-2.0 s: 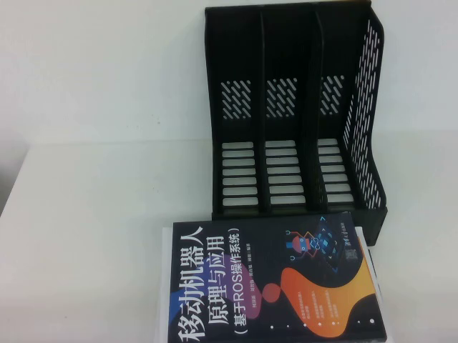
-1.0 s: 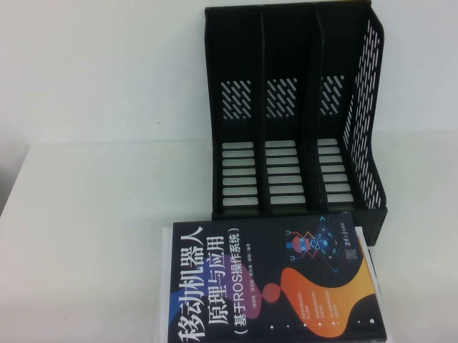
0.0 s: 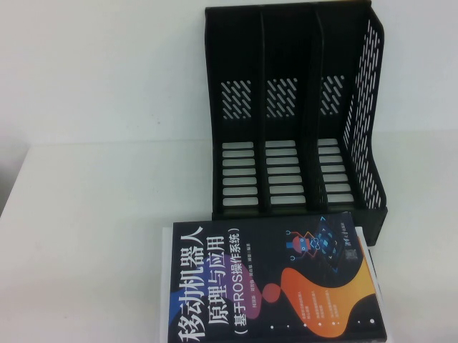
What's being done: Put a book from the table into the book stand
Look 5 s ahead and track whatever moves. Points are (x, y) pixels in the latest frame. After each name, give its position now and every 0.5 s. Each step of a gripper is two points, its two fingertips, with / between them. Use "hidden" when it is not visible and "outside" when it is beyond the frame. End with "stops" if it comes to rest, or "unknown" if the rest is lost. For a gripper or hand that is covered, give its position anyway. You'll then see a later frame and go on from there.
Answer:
dark blue book with orange cover art: (269, 278) (269, 278) (269, 278) (269, 278) (269, 278) (269, 278) (269, 278) (269, 278) (259, 279) (245, 280) (212, 281)
robot's left gripper: outside outside outside outside outside (108, 308)/(108, 308) (121, 262)/(121, 262) (146, 263)/(146, 263) (148, 261)/(148, 261) (141, 227)/(141, 227) (97, 244)/(116, 223)
robot's right gripper: outside outside outside outside outside outside outside (392, 272)/(392, 272) (359, 277)/(359, 277) (345, 281)/(345, 281) (313, 282)/(313, 282)

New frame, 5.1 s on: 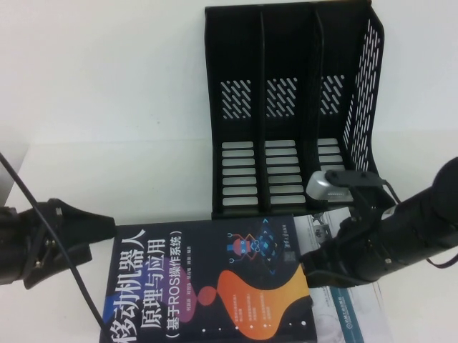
dark blue book with orange cover art: (205, 282) (200, 281) (200, 281) (200, 281) (198, 281) (191, 282) (188, 282) (169, 254) (147, 222) (133, 194) (144, 170)
robot's left gripper: (95, 250)/(116, 228) (85, 274)/(104, 248) (91, 282)/(104, 254) (114, 279)/(122, 261) (120, 286)/(131, 262) (126, 294)/(137, 264) (150, 296)/(158, 279) (145, 276)/(153, 264) (115, 180)/(126, 168) (101, 142)/(106, 137) (109, 122)/(114, 117)
robot's right gripper: (308, 279)/(308, 279) (302, 278)/(302, 278) (302, 278)/(302, 278) (302, 278)/(302, 278) (302, 279)/(302, 279) (293, 278)/(293, 278) (290, 279)/(290, 279) (292, 280)/(292, 280) (297, 281)/(297, 281) (297, 281)/(297, 281) (305, 276)/(305, 276)

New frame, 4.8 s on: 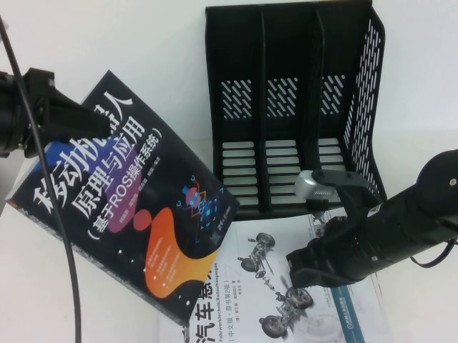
dark blue book with orange cover art: (136, 199) (163, 124) (202, 50) (193, 34) (176, 48) (184, 79) (200, 102) (210, 103) (209, 110) (222, 124) (224, 127)
robot's left gripper: (108, 135)/(113, 131) (134, 45)/(140, 39) outside outside outside (166, 12)/(174, 7) (182, 37)/(190, 32) (193, 38)/(200, 33) (191, 44)/(198, 40) (190, 54)/(213, 43) (181, 13)/(182, 12)
robot's right gripper: (297, 281)/(297, 281) (337, 260)/(337, 260) outside outside outside outside outside outside outside outside outside

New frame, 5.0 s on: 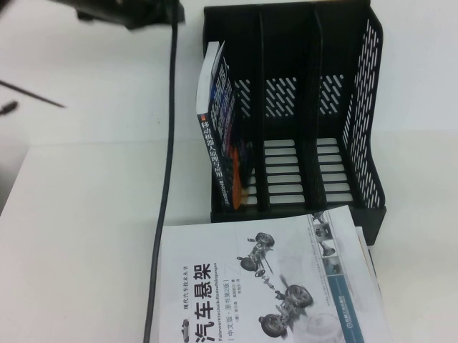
robot's left gripper: (181, 13)/(182, 12) outside (25, 154)/(25, 154) (44, 185)/(45, 185) outside outside outside stops

